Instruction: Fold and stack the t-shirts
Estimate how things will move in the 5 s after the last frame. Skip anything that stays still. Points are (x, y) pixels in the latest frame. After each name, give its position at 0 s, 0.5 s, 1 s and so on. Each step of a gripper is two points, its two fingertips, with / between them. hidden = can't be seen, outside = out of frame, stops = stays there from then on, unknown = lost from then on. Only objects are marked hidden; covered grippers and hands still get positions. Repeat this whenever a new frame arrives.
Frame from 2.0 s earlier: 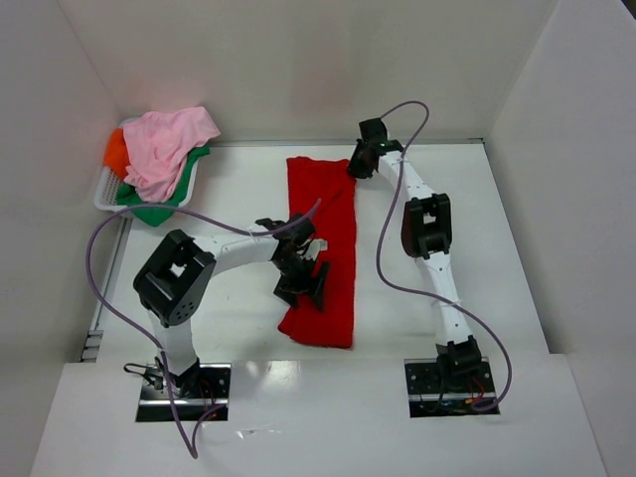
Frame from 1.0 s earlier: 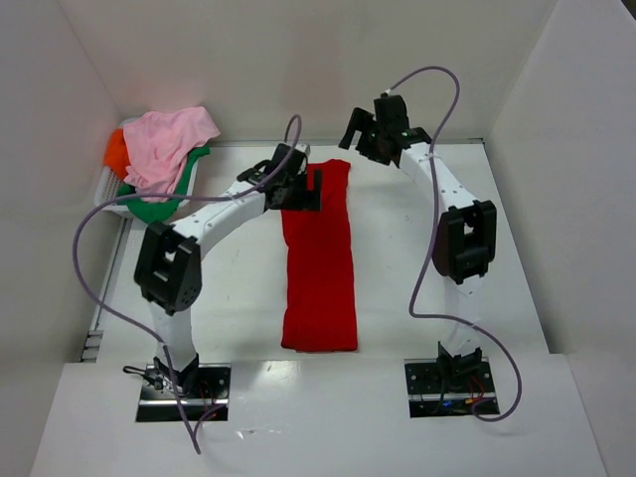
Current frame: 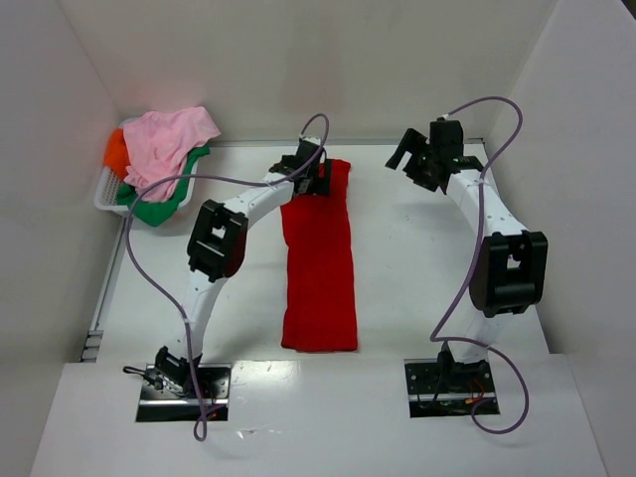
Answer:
robot's left gripper: (294, 186)/(321, 188) (277, 170)/(300, 166) (282, 183)/(298, 179) (275, 175)/(294, 170) (266, 173)/(291, 168) (266, 229)/(293, 225) (271, 312)/(296, 310) (269, 331)/(295, 328) (273, 330)/(301, 329) (280, 336)/(306, 336) (285, 338)/(310, 337)
robot's right gripper: (388, 165)/(414, 180) (388, 168)/(414, 182) (388, 173)/(414, 187) (388, 175)/(414, 190) (382, 187)/(408, 200) (351, 244)/(378, 252) (346, 286)/(373, 294) (353, 314)/(375, 323) (355, 329)/(372, 334) (353, 336)/(367, 340) (346, 338)/(357, 341)

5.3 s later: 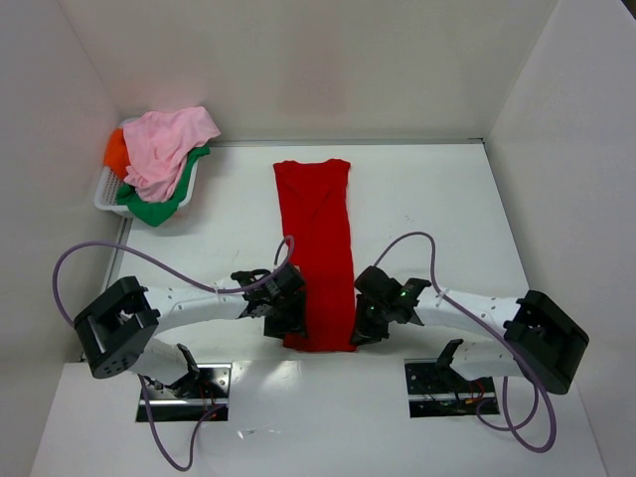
red t-shirt: (318, 254) (318, 254) (317, 236) (315, 222) (315, 216) stops
robot's left gripper: (288, 337)/(306, 336) (295, 336)/(295, 336) (294, 306)/(294, 306) (290, 245)/(290, 245) (280, 227)/(298, 223) (272, 217)/(290, 213) (300, 218)/(300, 218) (298, 237)/(298, 237) (289, 206)/(293, 205) (275, 208)/(291, 202) (285, 212)/(296, 206)
robot's right gripper: (350, 342)/(354, 343) (351, 341)/(351, 341) (352, 285)/(352, 285) (346, 237)/(346, 237) (340, 221)/(347, 224) (352, 183)/(355, 184) (345, 215)/(345, 215) (337, 219)/(339, 219) (333, 207)/(335, 207) (333, 206)/(342, 209) (339, 214)/(345, 216)

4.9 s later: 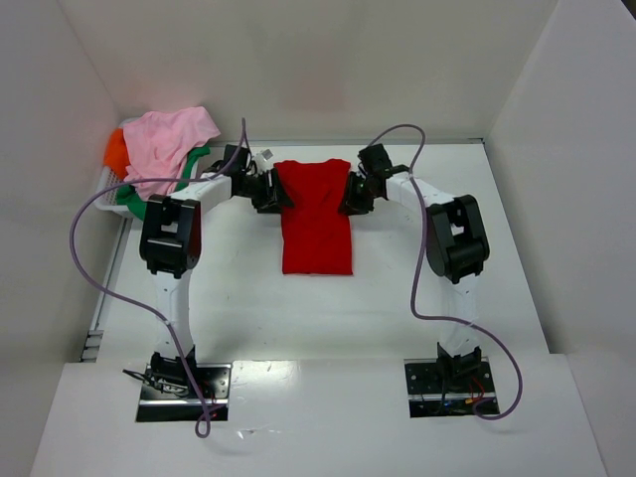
robot's left gripper: (284, 211)/(294, 206) (287, 220)/(297, 214) (287, 219)/(288, 218) (279, 216)/(293, 209) (274, 236)/(294, 231) (273, 273)/(292, 268) (280, 266)/(294, 263) (285, 271)/(292, 270) (288, 270)/(288, 270) (283, 270)/(283, 270) (274, 271)/(286, 270)
robot's right gripper: (339, 211)/(345, 213) (340, 219)/(344, 220) (340, 218)/(344, 219) (340, 213)/(349, 216) (349, 221)/(374, 227) (342, 266)/(363, 269) (348, 266)/(359, 269) (350, 266)/(355, 267) (353, 266)/(353, 266) (356, 263)/(356, 263) (350, 258)/(363, 261)

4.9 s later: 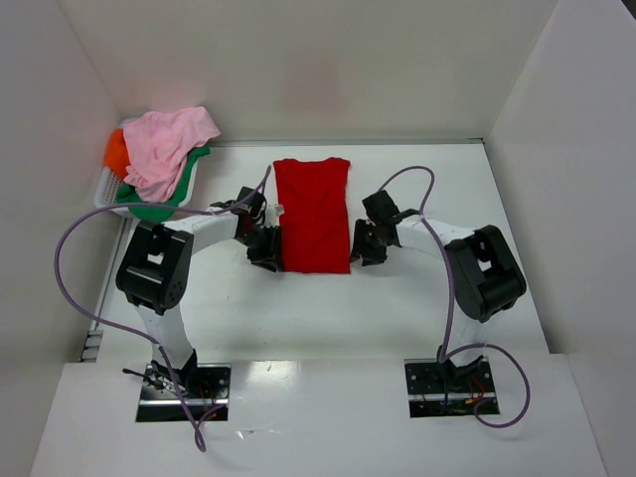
red t-shirt: (314, 215) (314, 215) (314, 215) (314, 215) (312, 217) (311, 203) (311, 194) (310, 188) (310, 191) (310, 191) (312, 198)
robot's left gripper: (276, 270)/(284, 270) (275, 270)/(285, 270) (278, 271)/(286, 270) (284, 271)/(284, 271) (279, 270)/(279, 270) (276, 226)/(276, 226) (275, 190)/(275, 190) (275, 169)/(275, 169) (258, 178)/(277, 172) (280, 218)/(294, 214) (284, 222)/(284, 222)
robot's right gripper: (351, 260)/(362, 263) (349, 255)/(358, 258) (344, 267)/(353, 269) (348, 269)/(348, 269) (351, 268)/(351, 268) (353, 226)/(353, 226) (345, 184)/(345, 184) (340, 162)/(340, 162) (339, 163)/(357, 170) (336, 203)/(352, 207) (342, 214)/(343, 214)

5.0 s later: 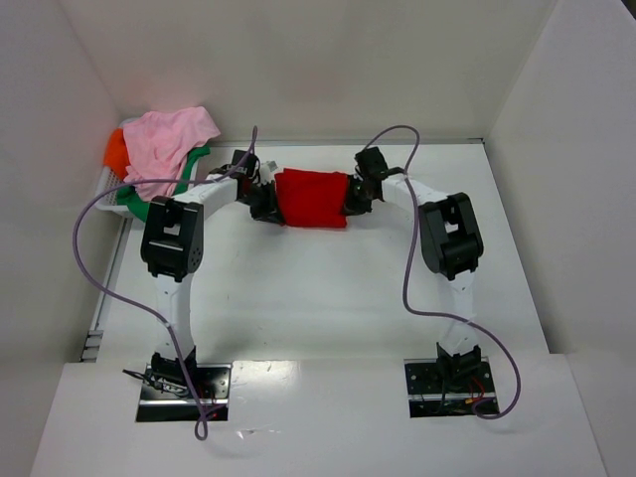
red t-shirt: (312, 199) (311, 211) (309, 220) stops
robot's left gripper: (284, 222)/(284, 222) (280, 241)/(280, 241) (263, 233)/(279, 231) (275, 208)/(281, 205) (279, 204)/(285, 202) (277, 207)/(284, 204) (281, 205)/(281, 205) stops
robot's right gripper: (342, 214)/(343, 214) (346, 222)/(347, 222) (350, 215)/(364, 218) (345, 205)/(353, 207) (342, 220)/(352, 222) (343, 224)/(351, 226) (347, 228)/(347, 228) (343, 227)/(355, 230) (345, 223)/(358, 227) (340, 218)/(351, 221) (339, 226)/(339, 226)

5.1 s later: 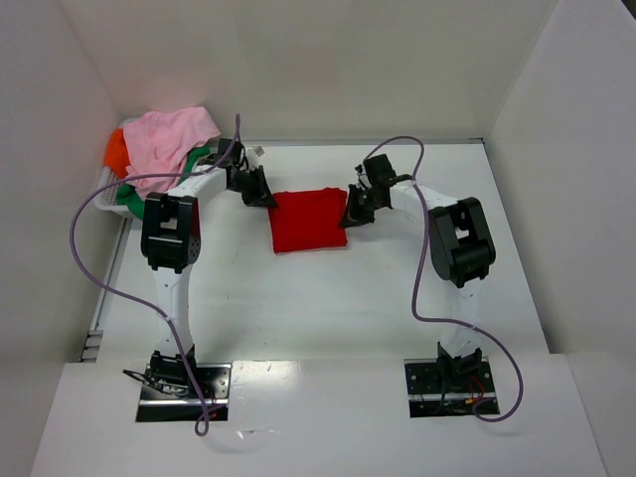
robot's left gripper: (277, 206)/(277, 206) (274, 204)/(274, 204) (272, 207)/(276, 205) (274, 219)/(279, 217) (279, 216)/(279, 216) (278, 217)/(278, 217) (274, 217)/(279, 214) (271, 223)/(280, 218) (272, 224)/(290, 217) stops
robot's right gripper: (340, 226)/(340, 226) (344, 228)/(344, 228) (339, 222)/(349, 225) (337, 211)/(344, 213) (339, 216)/(339, 216) (345, 213)/(345, 213) (341, 211)/(350, 214) (341, 203)/(353, 207) (346, 207)/(352, 209) (341, 208)/(359, 212) (334, 206)/(358, 212)

